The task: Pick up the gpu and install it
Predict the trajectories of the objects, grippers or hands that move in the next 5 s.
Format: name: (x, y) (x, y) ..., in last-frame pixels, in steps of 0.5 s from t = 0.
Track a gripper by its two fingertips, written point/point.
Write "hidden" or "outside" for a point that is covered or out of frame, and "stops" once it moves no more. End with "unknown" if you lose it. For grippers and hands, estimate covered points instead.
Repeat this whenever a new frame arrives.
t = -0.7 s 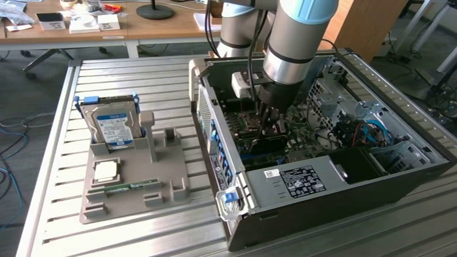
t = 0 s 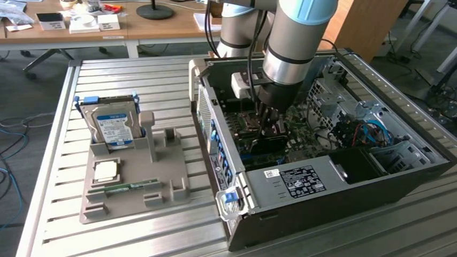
gripper: (263, 133)/(263, 134) (262, 134)/(262, 134) (261, 134)/(262, 134) (261, 134)/(262, 134) (261, 134)/(261, 134) (261, 134)/(261, 134) (262, 132)/(262, 132) (263, 128)/(263, 128) (264, 125)/(264, 125) (265, 122)/(265, 122) (265, 121)/(265, 121)

